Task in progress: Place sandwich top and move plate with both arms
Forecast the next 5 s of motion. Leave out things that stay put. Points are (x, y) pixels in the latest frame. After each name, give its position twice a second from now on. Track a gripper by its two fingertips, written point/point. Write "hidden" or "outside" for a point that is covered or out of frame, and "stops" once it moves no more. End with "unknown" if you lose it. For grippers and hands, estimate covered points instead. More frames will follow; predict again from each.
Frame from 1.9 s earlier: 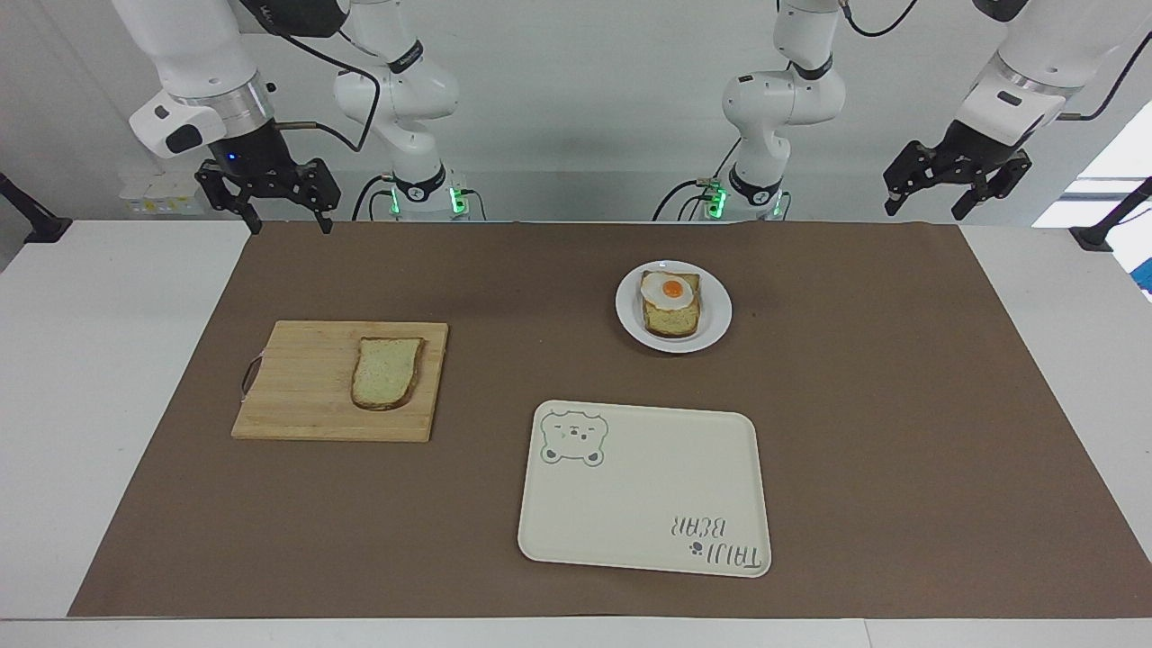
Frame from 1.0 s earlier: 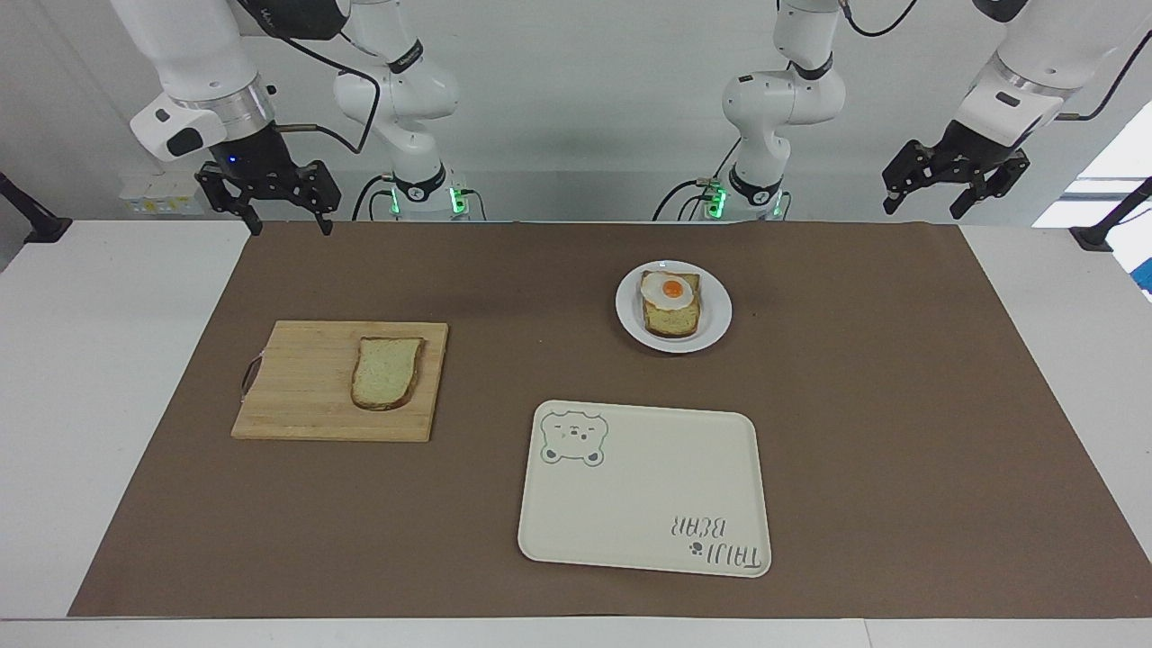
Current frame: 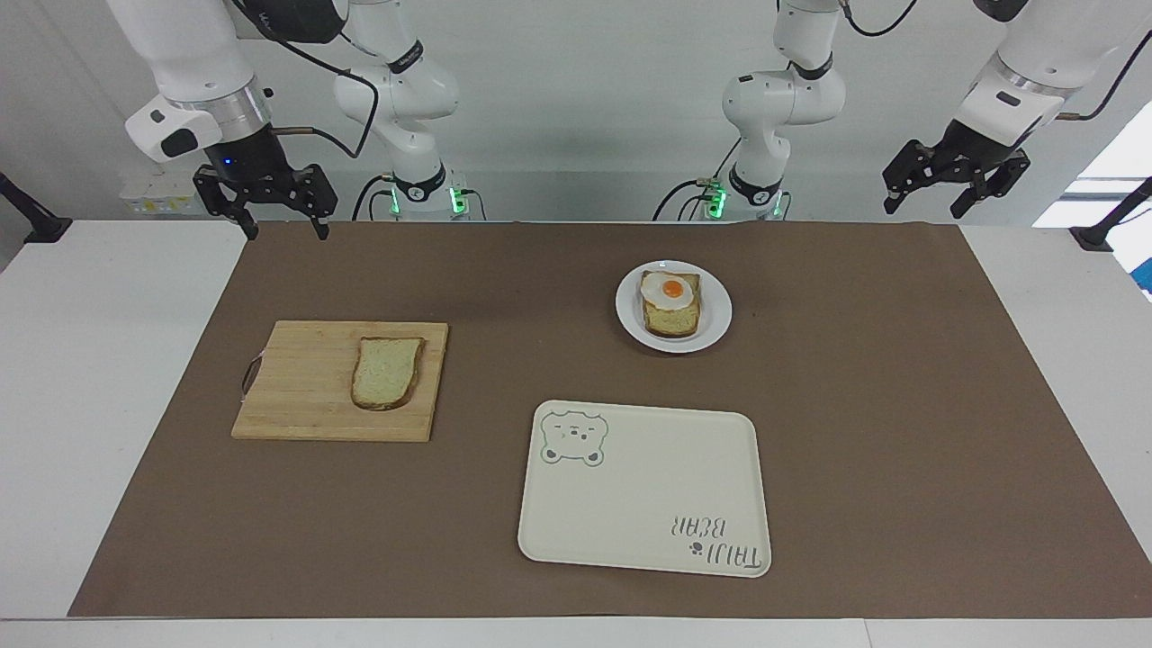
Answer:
robot's right gripper: (256, 235)/(321, 235) (257, 237)/(322, 237) (248, 238)/(312, 240) (249, 270)/(313, 271) (260, 319)/(322, 319) (261, 321)/(324, 320) (282, 347)/(342, 345) (318, 385)/(371, 377) (331, 380)/(379, 372) (342, 379)/(372, 374) (354, 376)/(361, 375)

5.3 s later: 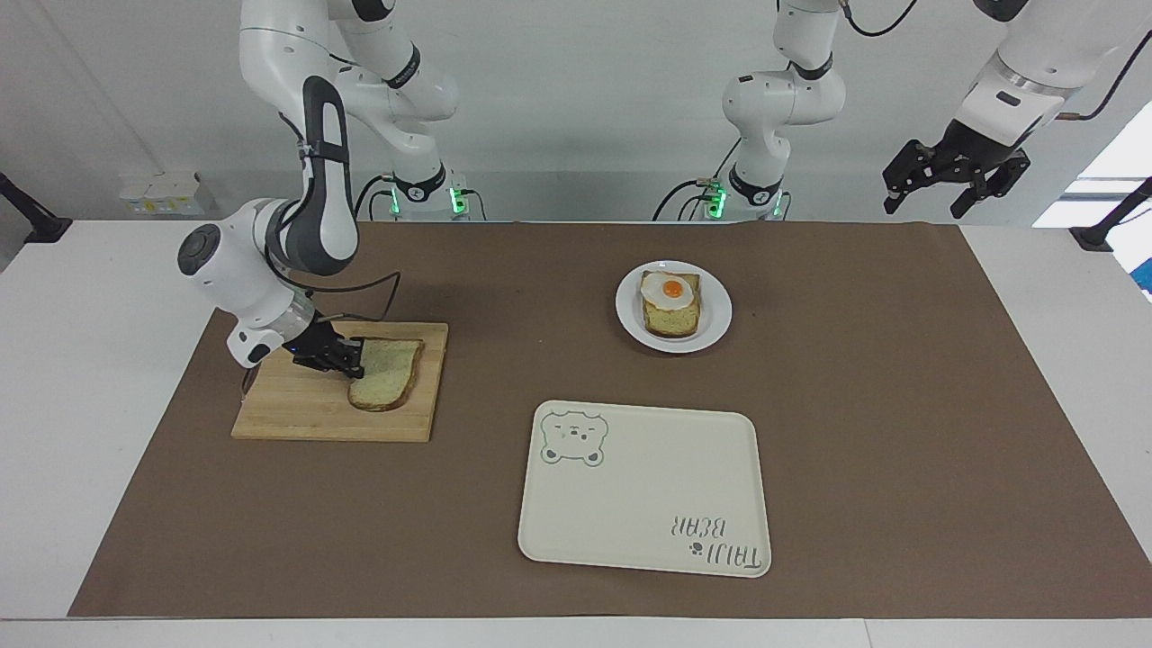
plain bread slice: (383, 374) (380, 367) (384, 337) (443, 314) (531, 307) (612, 298) (664, 287) stops
robot's left gripper: (892, 208)/(954, 212) (892, 208)/(954, 212) (892, 208)/(954, 212) (892, 208)/(954, 212) (892, 208)/(954, 212) (890, 208)/(952, 212) (877, 207)/(940, 212) (866, 208)/(927, 213) (837, 234)/(891, 249) (799, 265)/(842, 288) (762, 282)/(792, 310)
robot's right gripper: (355, 375)/(359, 375) (350, 373)/(352, 372) (349, 329)/(351, 328) (409, 314)/(411, 313) (494, 301)/(496, 300) (586, 292)/(588, 292) (644, 284)/(646, 283) (651, 284)/(653, 284) (635, 304)/(655, 299) (547, 357)/(595, 349) (441, 326)/(496, 323)

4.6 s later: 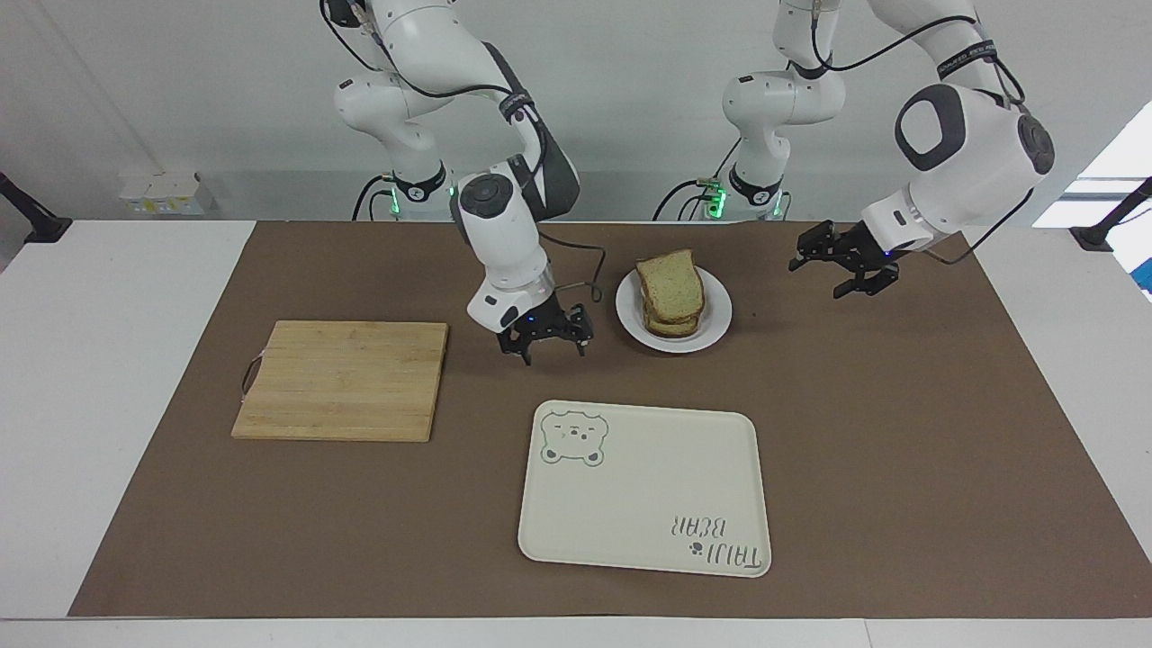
plain bread slice: (670, 288) (670, 288) (670, 288) (670, 288) (671, 269) (670, 280) (674, 302) (679, 330) (682, 384) (668, 433) (655, 452)
white round plate: (673, 306) (673, 306) (673, 306) (673, 306) (671, 296) (672, 311) (677, 337) (683, 368) (691, 424) (680, 475) (666, 495)
bread slice with egg: (671, 306) (671, 306) (671, 306) (671, 306) (670, 298) (668, 311) (673, 334) (680, 365) (687, 421) (675, 471) (661, 490)
robot's left gripper: (793, 269)/(834, 294) (754, 283)/(782, 310) (727, 290)/(738, 304) (715, 296)/(724, 309) (706, 301)/(708, 303) (707, 309)/(709, 311) (709, 325)/(711, 326) (726, 355)/(728, 356) (738, 407)/(740, 408) (722, 454)/(724, 455) (705, 471)/(716, 474)
robot's right gripper: (528, 362)/(577, 354) (423, 309)/(479, 307) (336, 251)/(392, 257) (284, 232)/(341, 241) (237, 187)/(302, 195) stops

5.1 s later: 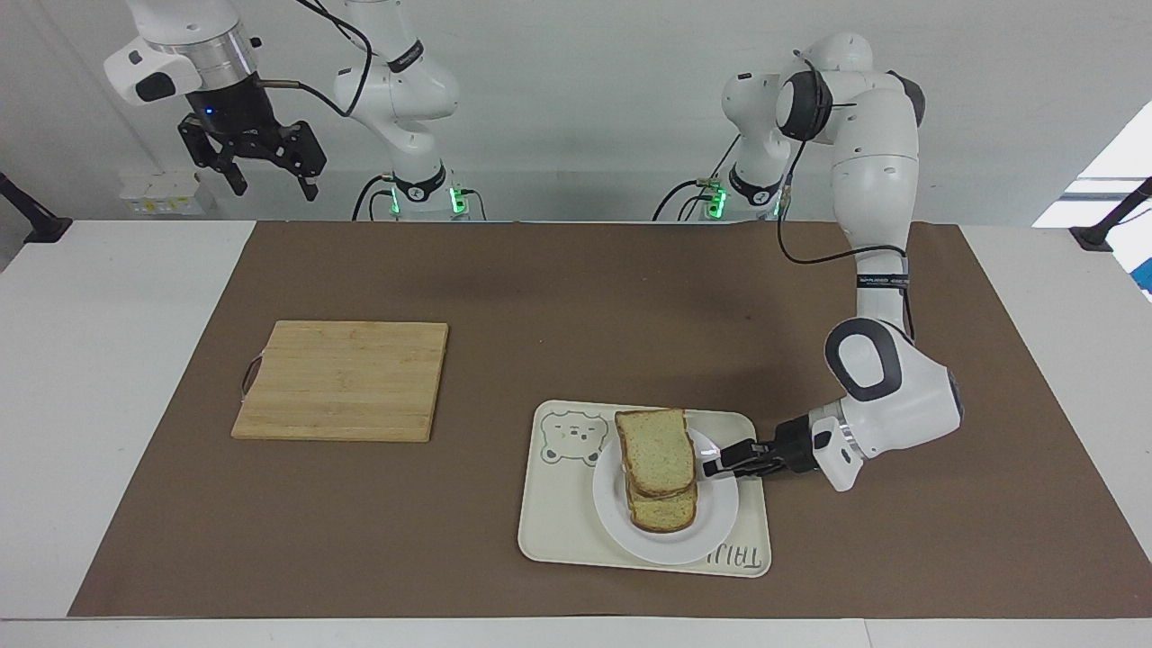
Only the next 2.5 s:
robot's left gripper: (708, 472)/(724, 475) (768, 449)/(805, 455) (838, 369)/(894, 371) (889, 288)/(951, 289) (891, 231)/(955, 231) (890, 232)/(954, 233)

